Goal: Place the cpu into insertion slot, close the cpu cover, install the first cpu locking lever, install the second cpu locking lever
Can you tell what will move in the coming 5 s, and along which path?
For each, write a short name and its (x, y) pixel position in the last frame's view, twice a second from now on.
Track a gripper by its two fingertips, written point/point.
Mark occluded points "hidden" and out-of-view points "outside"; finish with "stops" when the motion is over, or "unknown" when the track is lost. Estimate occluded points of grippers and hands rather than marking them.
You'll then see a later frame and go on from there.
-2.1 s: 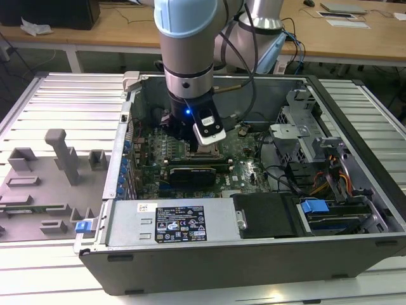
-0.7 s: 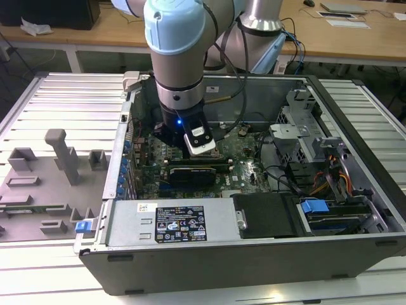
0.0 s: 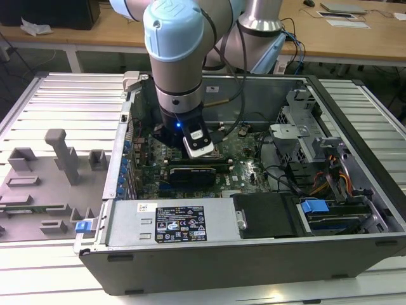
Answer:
gripper: (187, 156)/(187, 156) (186, 156)/(186, 156) (186, 156)/(186, 156) (186, 154)/(186, 154) (186, 146)/(186, 146) (188, 140)/(188, 140) (194, 145)/(194, 145) (195, 148)/(194, 148) (194, 150)/(194, 150) (192, 152)/(192, 152) (191, 154)/(191, 154)

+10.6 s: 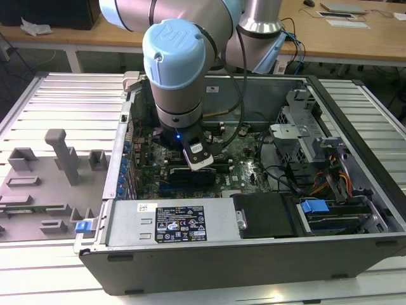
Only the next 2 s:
gripper: (186, 154)/(185, 154) (186, 150)/(185, 150) (196, 154)/(196, 154) (206, 149)/(206, 149) (205, 144)/(205, 144)

